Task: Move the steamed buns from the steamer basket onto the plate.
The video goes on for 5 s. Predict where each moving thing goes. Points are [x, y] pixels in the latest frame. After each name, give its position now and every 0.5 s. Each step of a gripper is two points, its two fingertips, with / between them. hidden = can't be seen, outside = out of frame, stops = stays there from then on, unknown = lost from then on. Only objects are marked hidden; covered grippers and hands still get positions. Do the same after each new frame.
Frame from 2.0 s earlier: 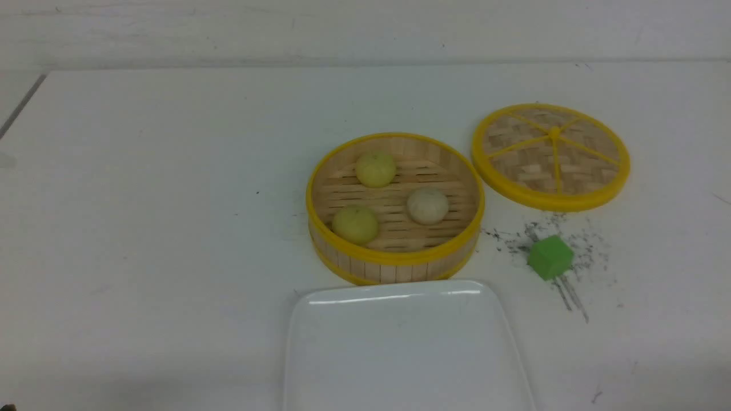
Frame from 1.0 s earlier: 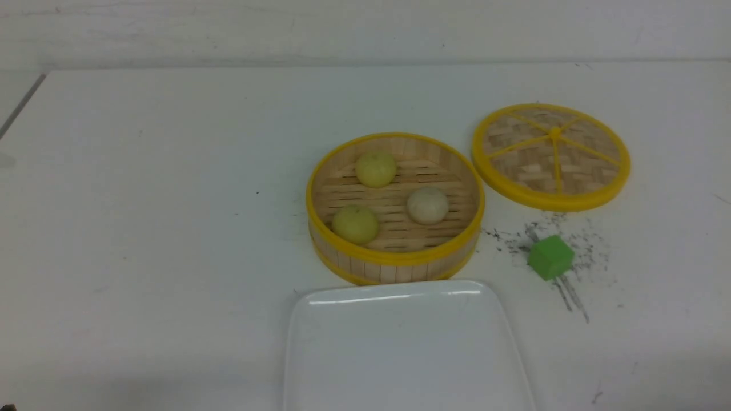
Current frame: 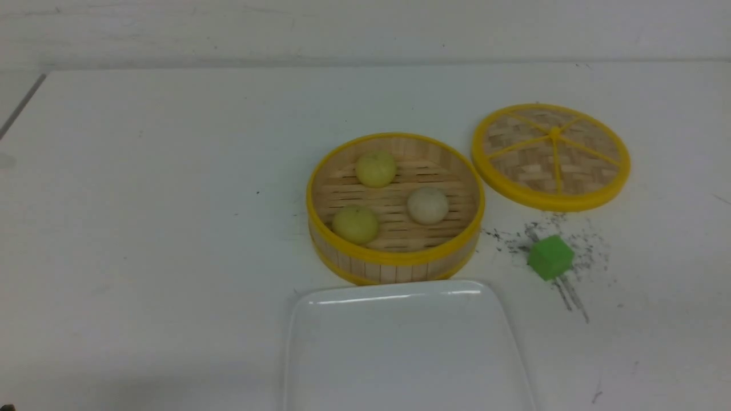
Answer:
robot's left gripper: outside outside/[9, 377] outside outside outside [52, 182]/[87, 179] [161, 111]/[196, 122] [78, 39]/[117, 49] [142, 67]/[177, 69] [111, 89]/[165, 89] [111, 86]/[165, 85]
robot's right gripper: outside outside outside outside outside outside [682, 195]/[708, 166] [624, 165]/[650, 145] [558, 96]/[577, 83] [475, 156]/[488, 141] [434, 189]/[450, 174]

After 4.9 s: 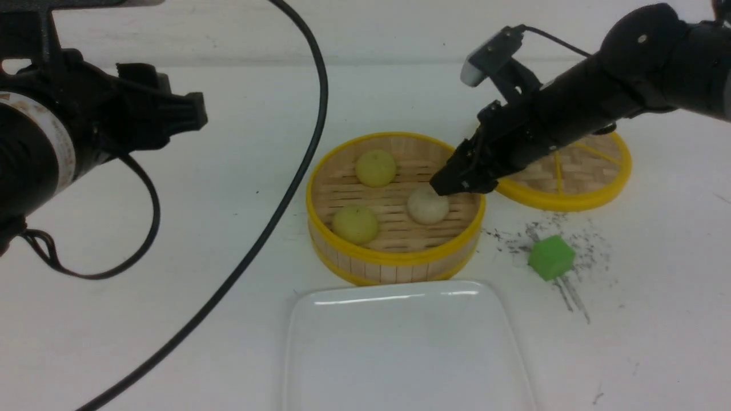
white steamed bun: [427, 205] [428, 206] [428, 206] [432, 170] [475, 152] [498, 271] [471, 325] [464, 321] [460, 317] stops
robot's left gripper: [111, 87]/[165, 86] [113, 85]/[167, 84] [114, 85]/[168, 84] [114, 83]/[168, 83] [111, 75]/[166, 77] [130, 68]/[183, 70] [129, 71]/[182, 73] [145, 87]/[197, 89] [145, 87]/[196, 89] [145, 86]/[196, 89] [185, 98]/[231, 100]
robot's right gripper: [435, 186]/[451, 170] [426, 198]/[441, 183] [421, 209]/[435, 195] [428, 194]/[429, 193] [485, 95]/[486, 94] [497, 316]/[497, 315] [466, 315]/[467, 314] [454, 317]/[455, 315] [446, 297]/[464, 262] [467, 112]/[495, 73] [472, 107]/[500, 69]

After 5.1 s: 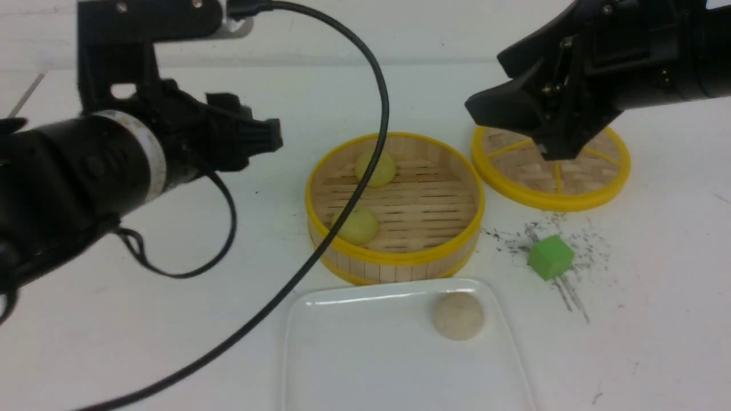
yellow steamed bun: [355, 225] [355, 225] [355, 225] [356, 225] [353, 214] [329, 220] [287, 281] [315, 309] [344, 337] [337, 345] [337, 345]
robot's left gripper: [204, 120]/[248, 119] [277, 171]/[315, 173] [311, 190]/[343, 200] [336, 193]/[366, 202] [350, 211]/[373, 218] [307, 114]/[310, 114] [281, 249]/[284, 250] [342, 326]/[344, 326] [337, 318]/[356, 324] [349, 180]/[397, 195] [327, 125]/[359, 130]
robot's right gripper: [475, 109]/[503, 70] [478, 141]/[504, 104] [493, 157]/[517, 117] [573, 93]/[608, 46] [601, 71]/[639, 21] [603, 73]/[641, 22] [597, 92]/[633, 43] [596, 94]/[630, 48] [596, 95]/[630, 47] stops

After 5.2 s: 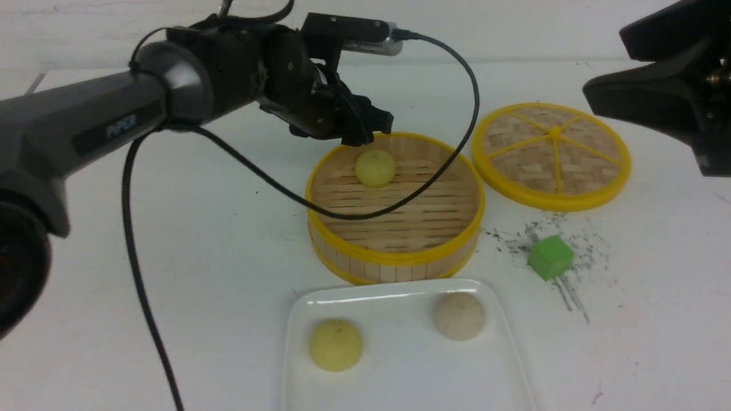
yellow steamed bun: [376, 168] [375, 169] [375, 162] [373, 172] [371, 225] [396, 288] [400, 314] [399, 335] [402, 344] stops
robot's left gripper: [335, 129]/[365, 134] [367, 151]/[396, 157] [380, 166]/[384, 167] [362, 75]/[364, 75] [365, 176]/[367, 176] [400, 277]/[402, 278] [400, 304]/[402, 305] [387, 310]/[398, 313] [402, 228]/[429, 237] outside outside
robot's right gripper: [590, 95]/[624, 48] [590, 96]/[623, 48] [590, 97]/[623, 49] [590, 97]/[622, 49] [591, 97]/[624, 49] [585, 98]/[617, 50] [585, 99]/[616, 49] [585, 99]/[616, 49] [584, 93]/[616, 44] [626, 59]/[663, 3] outside

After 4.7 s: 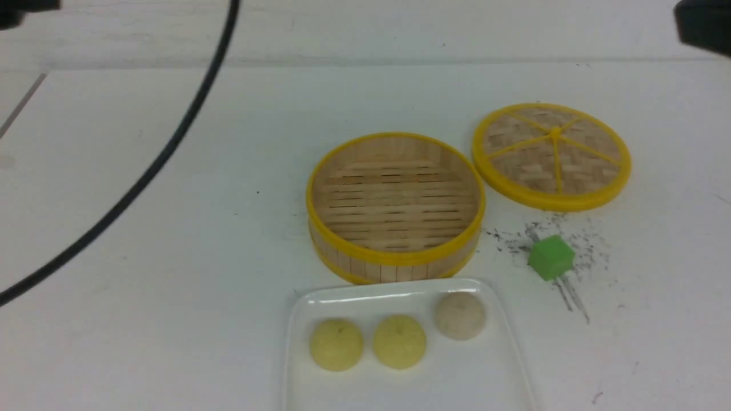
robot's left gripper: outside outside outside outside outside/[5, 390] outside outside outside stops
robot's right gripper: [685, 15]/outside outside outside outside outside outside [724, 409]/outside outside outside outside outside

